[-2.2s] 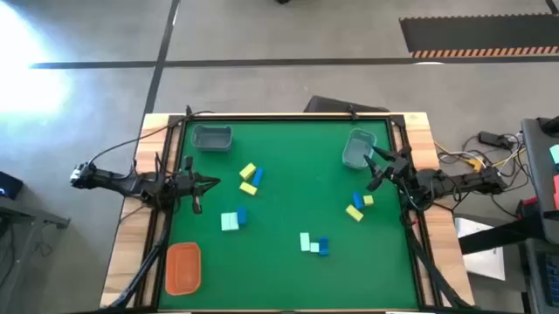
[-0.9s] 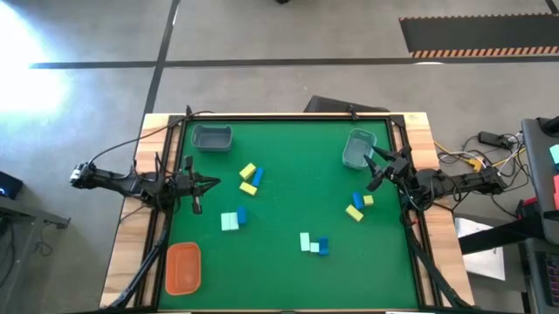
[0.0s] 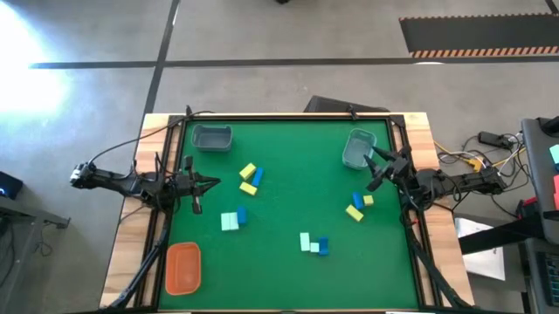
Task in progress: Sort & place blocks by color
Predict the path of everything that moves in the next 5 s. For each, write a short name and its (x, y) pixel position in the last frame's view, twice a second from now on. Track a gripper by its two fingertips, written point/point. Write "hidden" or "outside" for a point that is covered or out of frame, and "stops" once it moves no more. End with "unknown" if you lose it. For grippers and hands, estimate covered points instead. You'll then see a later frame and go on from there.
robot's left gripper: (222, 182)/(222, 182) (216, 172)/(216, 172) (211, 167)/(211, 167) (213, 162)/(213, 162) (228, 161)/(228, 161) (247, 170)/(247, 170) (256, 171)/(256, 171) (251, 173)/(251, 173) (246, 168)/(250, 176) (245, 161)/(252, 171) (243, 164)/(249, 174)
robot's right gripper: (362, 158)/(368, 151) (356, 169)/(358, 163) (357, 165)/(359, 158) (350, 163)/(353, 155) (349, 163)/(353, 155) stops

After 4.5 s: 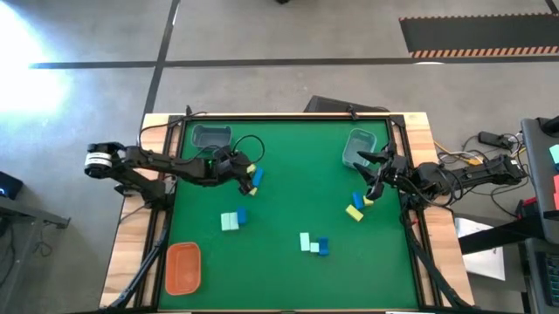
yellow block: (247, 171) (247, 171) (247, 171) (248, 172) (249, 173) (240, 160) (228, 144) (208, 133) hidden hidden hidden
robot's left gripper: (245, 161)/(252, 171) (243, 164)/(249, 174) (243, 165)/(250, 175) (243, 165)/(250, 174) (247, 169)/(252, 176) (248, 166)/(252, 171) (224, 141)/(229, 145) (203, 134)/(209, 137) (196, 139)/(201, 143) (199, 140)/(204, 143) (200, 136)/(207, 142)

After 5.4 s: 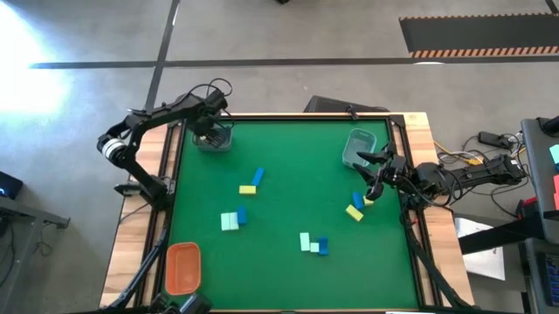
blue block: (258, 176) (258, 176) (258, 176) (258, 176) hidden hidden hidden (286, 172) (294, 178) (307, 188) (306, 187)
robot's left gripper: (201, 133)/(208, 139) (203, 130)/(211, 136) (233, 152)/(241, 159) (248, 173)/(256, 180) (254, 176)/(262, 182) (253, 175)/(262, 180) (255, 177)/(259, 180) (272, 173)/(276, 177) (301, 182)/(302, 187) (305, 187)/(306, 193) (305, 186)/(306, 193)
robot's right gripper: (347, 168)/(350, 159) (346, 168)/(350, 160) (346, 168)/(350, 160) (346, 168)/(349, 160) (346, 168)/(349, 160) (346, 168)/(349, 160) (346, 168)/(349, 160) (344, 175)/(346, 166) (339, 184)/(340, 174) (333, 188)/(333, 176) (313, 194)/(313, 177)

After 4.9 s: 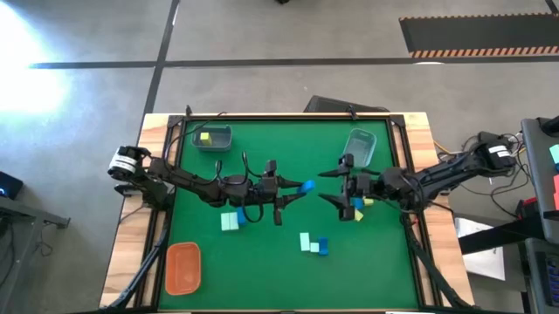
blue block: (306, 188) (305, 187) (312, 178) (321, 166) (330, 155) hidden hidden hidden hidden hidden hidden
robot's left gripper: (305, 187)/(306, 193) (305, 186)/(306, 192) (305, 187)/(306, 194) (301, 181)/(304, 197) (273, 149)/(280, 164) (265, 146)/(273, 161) (263, 146)/(271, 161) (264, 146)/(272, 161) (264, 146)/(272, 161) (264, 146)/(272, 161) (262, 152)/(270, 166)
robot's right gripper: (317, 193)/(317, 177) (307, 192)/(307, 177) (307, 188)/(307, 182) (307, 184)/(307, 179) (323, 156)/(325, 152) (345, 149)/(347, 145) (353, 151)/(352, 147) (353, 152)/(350, 149) (355, 155)/(352, 149) (358, 150)/(354, 141) (345, 157)/(347, 151)

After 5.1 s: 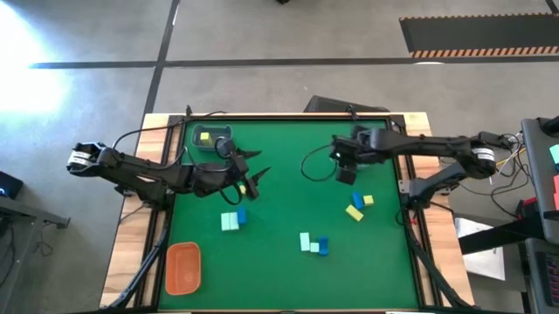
mint green block: (225, 222) (225, 222) (225, 222) (225, 222) (223, 222) (222, 222) (222, 222) (222, 222) (219, 222) (218, 220) (214, 235)
robot's left gripper: (262, 153)/(269, 167) (257, 173)/(265, 184) (224, 210)/(235, 216) (226, 217)/(228, 218) (223, 218)/(224, 218) (221, 219)/(224, 220) (216, 217)/(227, 222) (216, 216)/(227, 221) (218, 216)/(224, 219) (218, 214)/(224, 217) (213, 229)/(219, 231)
robot's right gripper: (343, 159)/(345, 153) (323, 174)/(323, 172) stops

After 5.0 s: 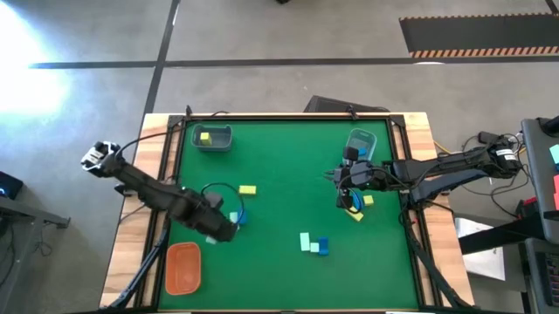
mint green block: (214, 235) hidden hidden hidden hidden (184, 264) stops
robot's left gripper: (213, 229)/(219, 231) (178, 265)/(185, 266) (179, 262)/(186, 264) (180, 260)/(187, 261) (178, 260)/(190, 262) (225, 230)/(234, 236) (266, 190)/(268, 202) (284, 176)/(284, 189) (279, 164)/(281, 176) stops
robot's right gripper: (325, 176)/(326, 175) (326, 176)/(326, 175) (326, 176)/(326, 175) (326, 176)/(326, 175) (326, 176)/(326, 175) (326, 176)/(326, 175) (325, 189)/(325, 188) (345, 206)/(346, 205) (370, 216)/(371, 216) (360, 222)/(365, 217) (356, 222)/(365, 214)

